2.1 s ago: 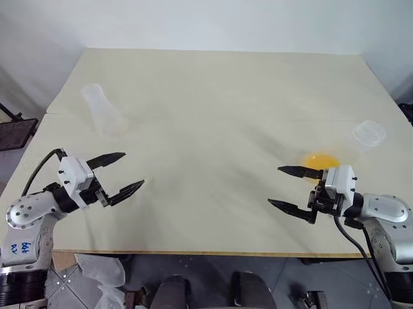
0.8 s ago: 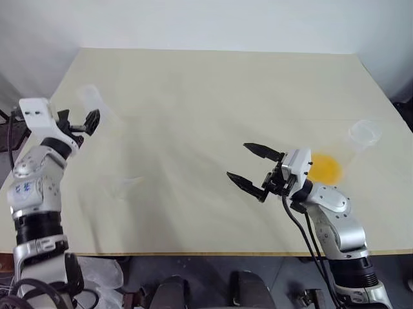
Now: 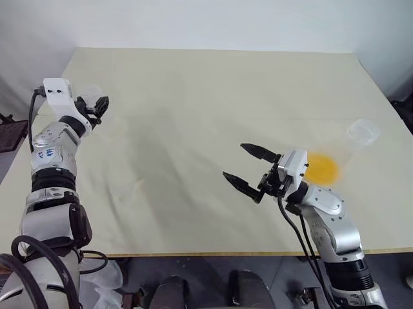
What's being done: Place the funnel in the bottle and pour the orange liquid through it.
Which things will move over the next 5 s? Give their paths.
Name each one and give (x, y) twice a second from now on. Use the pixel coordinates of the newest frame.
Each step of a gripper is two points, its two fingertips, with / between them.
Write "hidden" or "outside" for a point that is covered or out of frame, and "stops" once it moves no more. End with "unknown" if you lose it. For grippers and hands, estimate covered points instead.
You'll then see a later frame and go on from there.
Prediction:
translucent conical flask: (103, 111) (123, 100) (212, 156) stops
clear funnel: (128, 191) (137, 194) (148, 193) (148, 193) (148, 193) (148, 193) (148, 193) (148, 193) (149, 189) (166, 158) (190, 132)
left gripper: (81, 97)/(107, 97) (112, 78)/(134, 81) (219, 133)/(228, 150) (218, 128)/(228, 152) (195, 123)/(203, 148) (129, 144)/(145, 166) (78, 186)/(102, 203) (115, 188)/(133, 204) (135, 185)/(143, 191) (154, 152)/(158, 155) (182, 125)/(184, 128)
right gripper: (240, 145)/(223, 172) (250, 149)/(232, 176) (291, 164)/(268, 190) (287, 166)/(264, 193) (280, 162)/(259, 190) (260, 157)/(245, 188) (234, 164)/(227, 200) (237, 167)/(229, 201) (244, 170)/(235, 203) (260, 166)/(244, 194) (279, 156)/(255, 181)

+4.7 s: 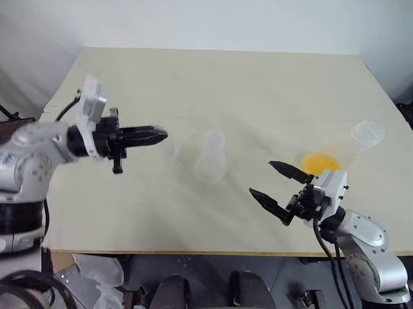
clear funnel: (177, 138) (198, 128) (208, 130) (216, 132) stops
tall clear plastic bottle: (343, 153) (343, 153) (343, 153) (343, 153) (343, 153) (343, 153) (343, 153) (343, 153) (342, 154) (315, 133) (279, 112)
left gripper: (165, 131)/(168, 135) (193, 120)/(195, 123) (204, 124)/(206, 128) (213, 119)/(216, 131) (200, 100)/(205, 127) (178, 131)/(187, 160) (188, 132)/(195, 165) (187, 137)/(195, 169) (186, 138)/(194, 170) stops
right gripper: (268, 162)/(249, 188) (286, 153)/(258, 176) (285, 152)/(256, 175) (284, 152)/(255, 174) (293, 147)/(261, 168) (368, 165)/(328, 178) (410, 169)/(368, 172) (383, 144)/(348, 147) (369, 135)/(340, 135) (333, 110)/(307, 117) (288, 84)/(262, 103)

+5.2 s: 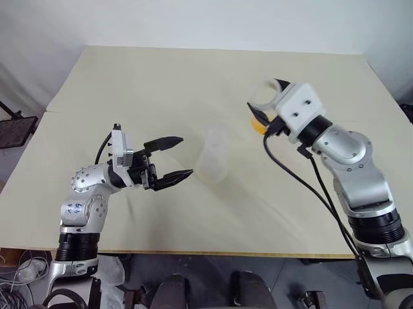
tall clear plastic bottle: (267, 108) (255, 99) (256, 89) (257, 80) (255, 78) (251, 78) (250, 75) (250, 73) (250, 70) stops
right gripper: (273, 79)/(247, 102) (242, 82)/(230, 111) (234, 83)/(227, 111) (231, 79)/(226, 106) (225, 81)/(222, 108) (220, 84)/(219, 110) (218, 83)/(218, 109) stops

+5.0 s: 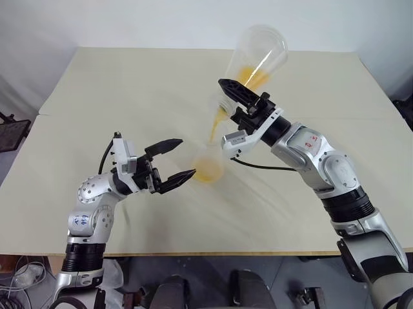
tall clear plastic bottle: (251, 68) (252, 68) (253, 65) (255, 63) (256, 59) (256, 55) (256, 56) (259, 65) (262, 75) (305, 94) (349, 146)
left gripper: (183, 140)/(196, 170) (183, 139)/(196, 169) (176, 140)/(190, 170) (168, 140)/(183, 169) (166, 141)/(182, 169) (168, 140)/(183, 168) (169, 139)/(185, 168) (171, 138)/(186, 167) (172, 137)/(188, 165) (176, 136)/(191, 165) (180, 135)/(194, 164)
right gripper: (218, 80)/(219, 107) (219, 82)/(221, 108) (220, 80)/(221, 106) (221, 78)/(222, 105) (220, 76)/(222, 103) (219, 73)/(222, 100) (221, 72)/(222, 101) (231, 67)/(228, 101) (242, 62)/(233, 102) (310, 73)/(286, 90) (369, 124)/(343, 126)

